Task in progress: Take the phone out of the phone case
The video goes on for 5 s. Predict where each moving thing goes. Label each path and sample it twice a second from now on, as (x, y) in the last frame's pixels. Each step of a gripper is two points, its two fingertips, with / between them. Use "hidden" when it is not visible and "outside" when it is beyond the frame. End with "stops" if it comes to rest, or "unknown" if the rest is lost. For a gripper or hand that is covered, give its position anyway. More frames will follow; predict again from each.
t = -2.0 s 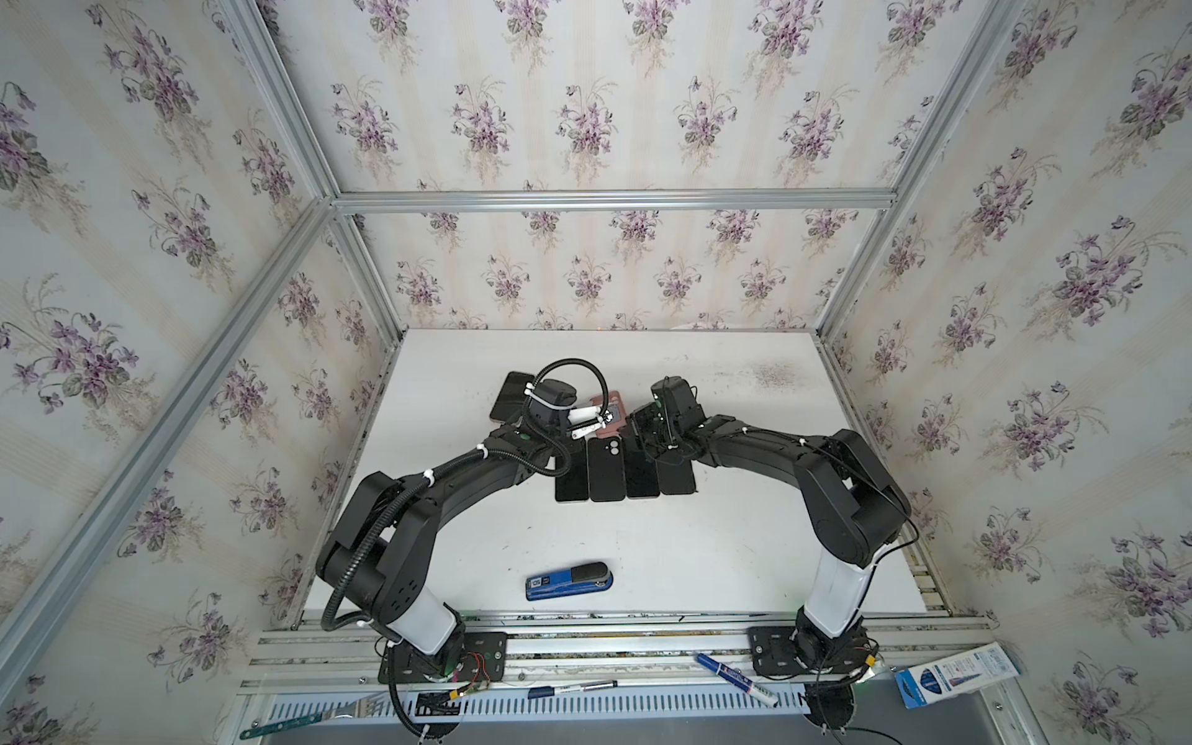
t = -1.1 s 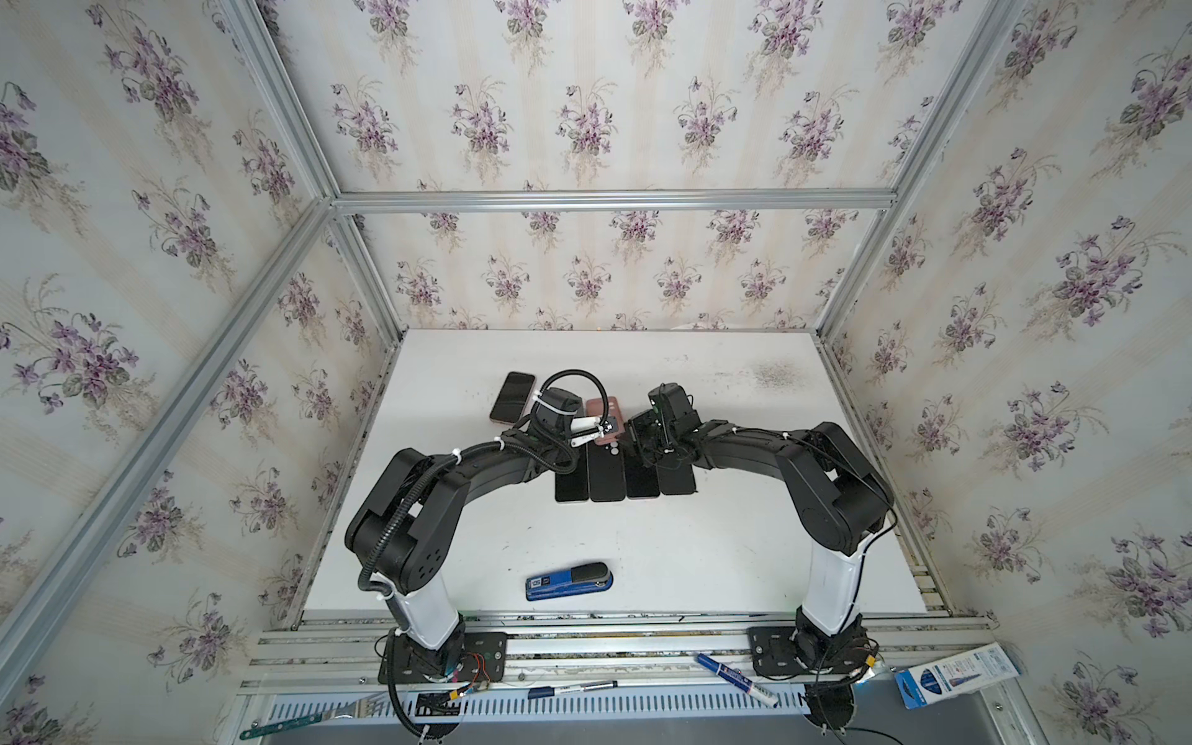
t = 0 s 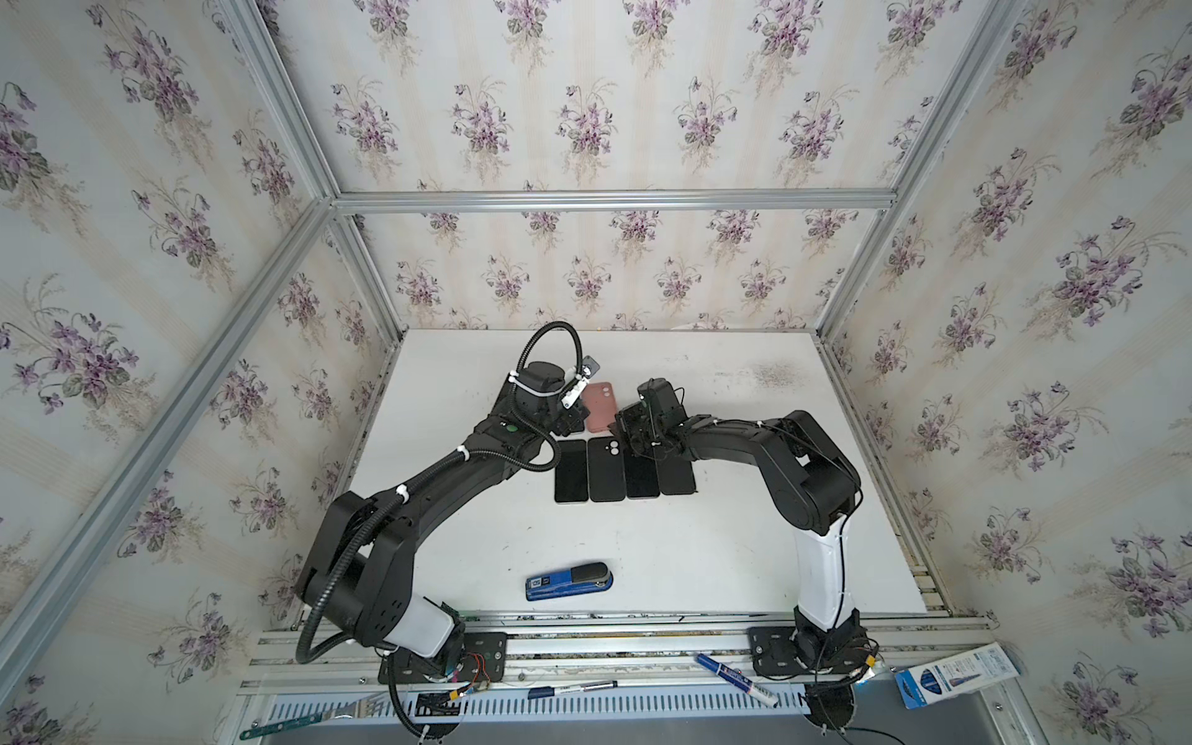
robot's left gripper: (551, 374)/(580, 402) (534, 373)/(575, 400) (532, 376)/(574, 400) (534, 380)/(577, 403) (545, 387)/(590, 401) (498, 385)/(543, 388) (487, 382)/(529, 390) (491, 384)/(530, 395) (498, 384)/(536, 394) (493, 392)/(531, 398) (495, 394)/(533, 399)
robot's right gripper: (611, 425)/(612, 428) (608, 412)/(615, 433) (607, 416)/(615, 441) (607, 420)/(621, 444) (617, 420)/(632, 444) (622, 382)/(645, 400) (642, 412)/(671, 422) (638, 418)/(666, 428) (630, 411)/(657, 421) stops

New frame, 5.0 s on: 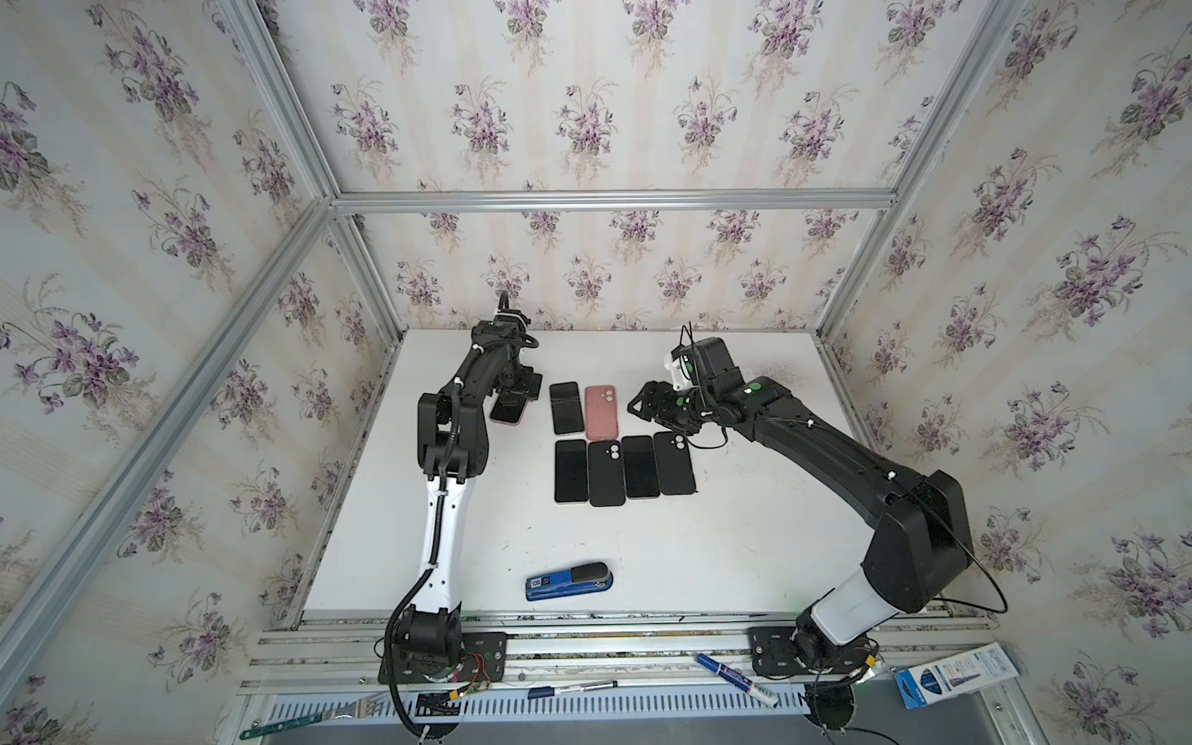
black phone in pink case: (512, 397) (512, 397) (513, 398) (514, 398) (510, 400) (525, 383) (549, 371) (574, 366) (577, 369) (586, 370) (612, 368)
robot's left gripper: (495, 394)/(533, 399) (499, 395)/(532, 399) (500, 396)/(530, 398) (502, 399)/(531, 399) (499, 403)/(529, 401) (509, 385)/(539, 378) (539, 369)/(570, 360) (560, 370)/(592, 362) (565, 371)/(597, 363) (566, 366)/(601, 358) (571, 329)/(608, 322)
robot's right gripper: (629, 407)/(655, 417) (628, 405)/(653, 417) (630, 405)/(654, 417) (632, 407)/(656, 419) (630, 411)/(653, 424) (611, 403)/(630, 416) (589, 396)/(605, 404) (576, 397)/(590, 404) (579, 397)/(585, 400) (582, 395)/(585, 397) (634, 389)/(637, 390)

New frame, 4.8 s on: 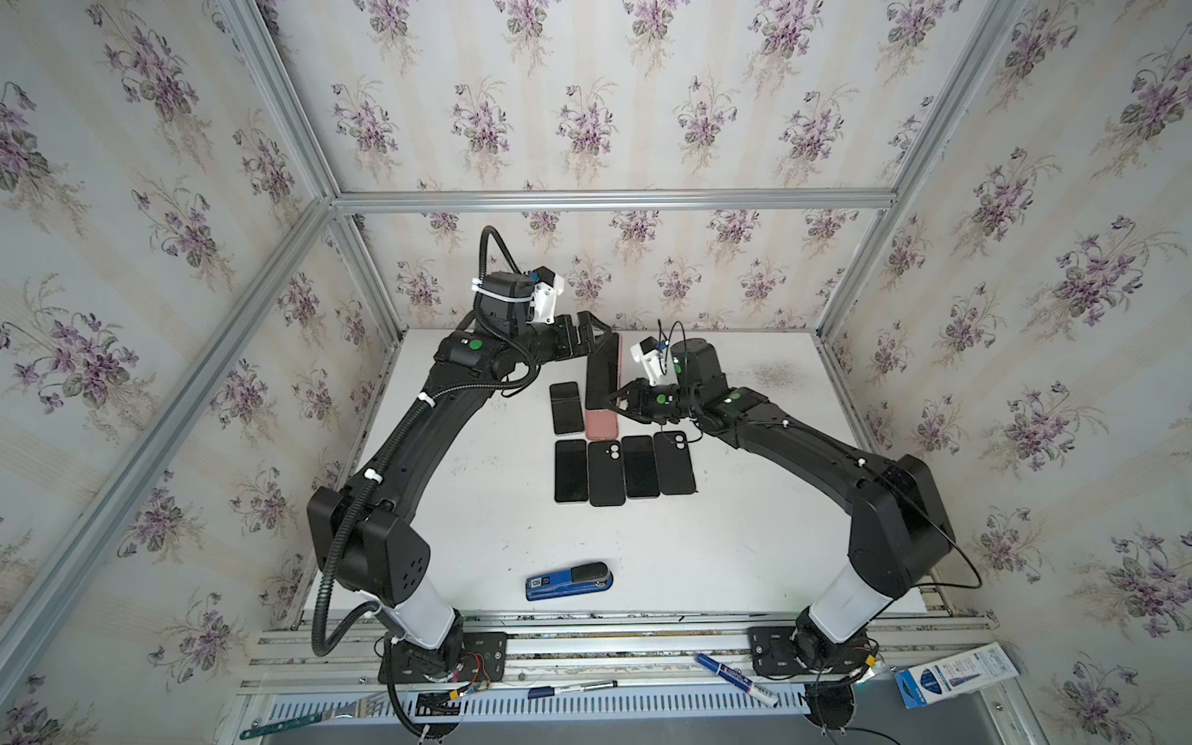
black phone in pink case: (602, 371) (628, 365) (642, 368) (638, 381) (636, 385) (635, 386) (632, 368) (617, 317) (602, 271) stops
robot's left gripper: (573, 342)/(610, 332) (579, 328)/(613, 330) (604, 339)/(621, 357) (614, 349)/(620, 361) (619, 352)/(621, 359) (622, 356)/(623, 359) (621, 344)/(621, 345) (572, 280)/(574, 279) (567, 262)/(568, 258) (566, 271)/(566, 268) (566, 274)/(566, 271)
robot's right gripper: (605, 401)/(608, 402) (654, 386)/(657, 386) (652, 405)/(653, 402) (649, 417)/(650, 413) (647, 420)/(648, 416) (647, 421)/(648, 417) (647, 418)/(652, 401) (671, 353)/(684, 349) (653, 333)/(655, 345) (639, 306)/(635, 318) (638, 300)/(634, 309)

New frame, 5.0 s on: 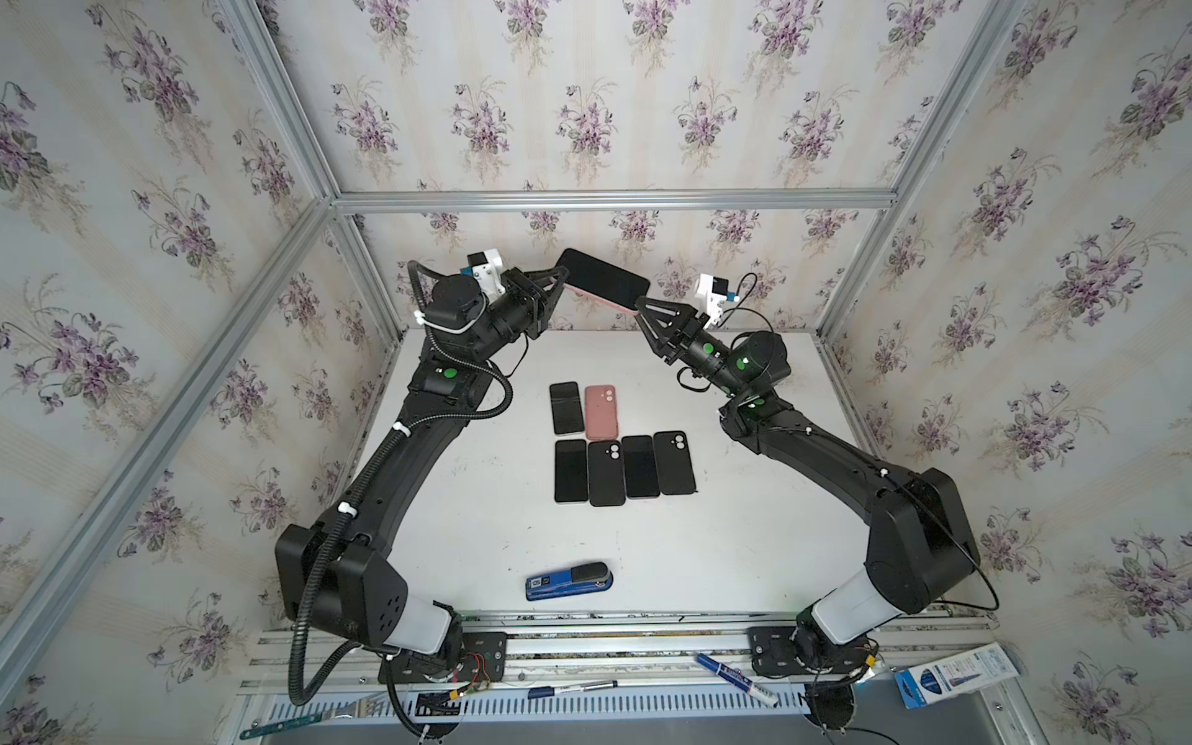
black phone in pink case: (602, 279) (602, 276) (602, 276) (602, 276) (608, 294) (615, 294) (621, 295) (617, 338) (617, 357) stops
robot's left gripper: (566, 274)/(566, 271) (565, 273)/(566, 270) (565, 273)/(565, 269) (566, 271)/(567, 267) (574, 283)/(575, 279) (582, 287)/(582, 283) (589, 268)/(590, 265) (593, 308)/(594, 310) (597, 330)/(598, 333) stops
robot's right gripper: (638, 300)/(634, 309) (633, 303)/(630, 310) (628, 307)/(625, 312) (625, 310)/(623, 312) (624, 335)/(623, 335) (636, 346)/(639, 340) (689, 344)/(702, 335) (682, 368)/(685, 354) (665, 386)/(664, 371) (649, 403)/(646, 390) (646, 402)/(644, 395)

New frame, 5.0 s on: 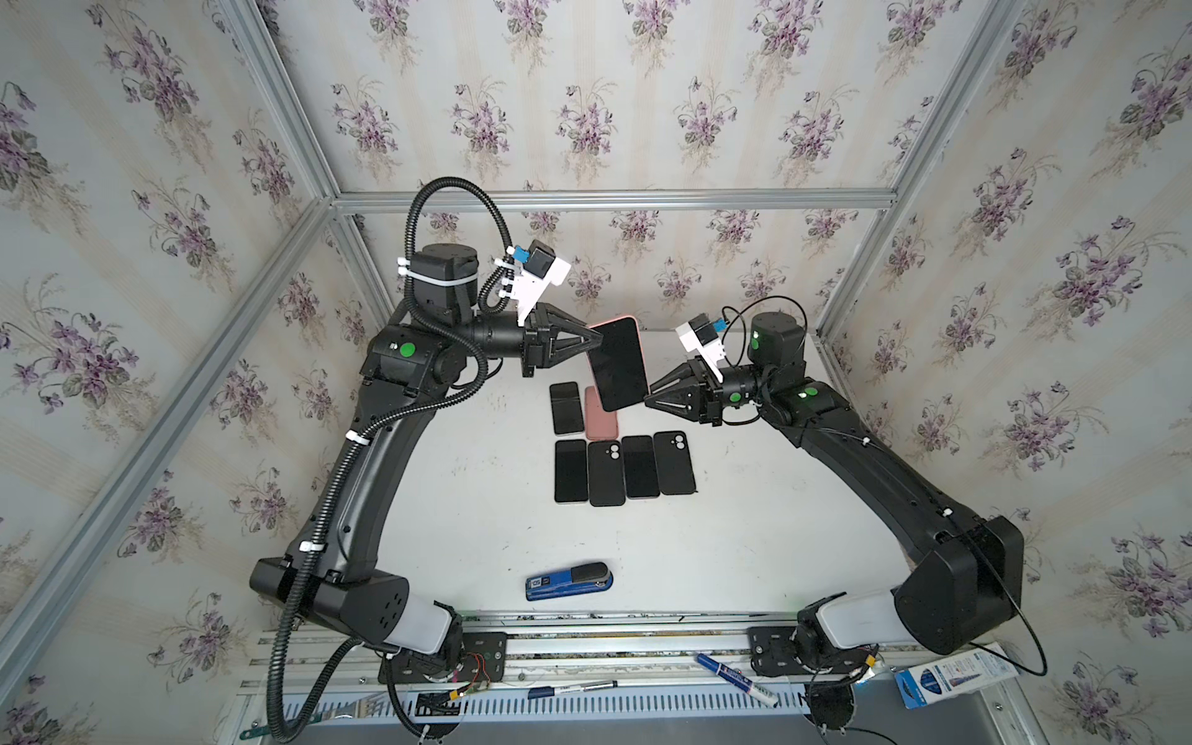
black phone in pink case: (618, 363) (624, 365) (630, 367) (635, 367) (641, 371) (640, 380) (637, 387) (614, 330) (613, 329) (613, 325) (614, 337)
robot's left gripper: (600, 334)/(601, 337) (604, 334)/(605, 337) (634, 333)/(634, 336) (650, 336)/(651, 339) (661, 339)/(661, 342) (679, 359)/(679, 360) (670, 345)/(670, 345) (616, 278)/(617, 276) (600, 291)/(600, 287) (599, 286)/(599, 282) (601, 299)/(602, 296)
robot's right gripper: (646, 402)/(644, 395) (644, 401)/(643, 398) (633, 416)/(631, 412) (633, 416)/(632, 411) (636, 414)/(634, 409) (632, 409)/(631, 400) (635, 410)/(637, 391) (647, 399)/(656, 384) (645, 371)/(647, 373) (638, 365)/(638, 369) (633, 365)/(632, 368)

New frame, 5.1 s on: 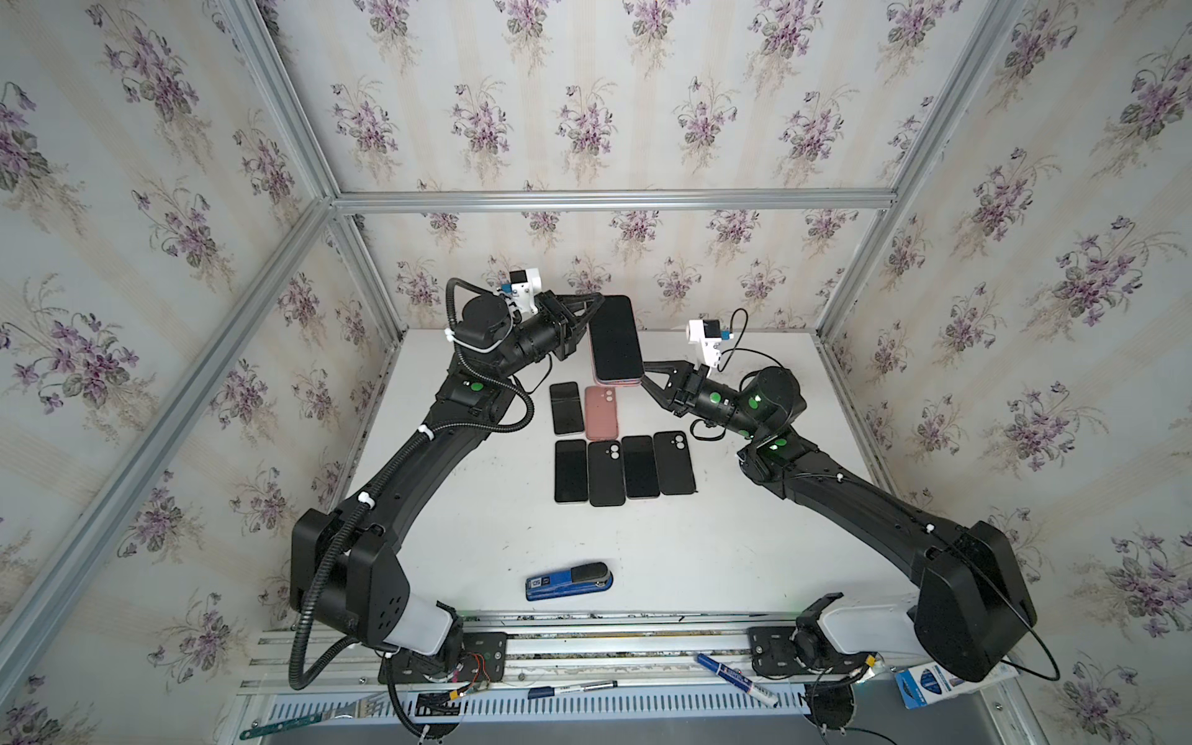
black phone in pink case: (615, 339) (616, 362) (623, 373) (636, 384) (643, 388) (644, 389) (644, 391) hidden hidden hidden (644, 419)
robot's left gripper: (602, 301)/(602, 297) (609, 327)/(614, 308) (611, 350)/(623, 327) (586, 348)/(608, 324) (620, 331)/(659, 357) (645, 387)/(673, 437) (649, 388)/(672, 432) (648, 384)/(666, 419) (653, 393)/(663, 414) (654, 400)/(658, 409) (646, 393)/(649, 397)
robot's right gripper: (631, 367)/(631, 369) (633, 384)/(633, 386) (639, 391)/(639, 392) (653, 401)/(653, 403) (661, 406)/(661, 407) (662, 406)/(662, 408) (663, 408)/(664, 409) (663, 409)/(663, 411) (662, 411)/(662, 413) (661, 411)/(662, 413) (661, 421)/(661, 423)

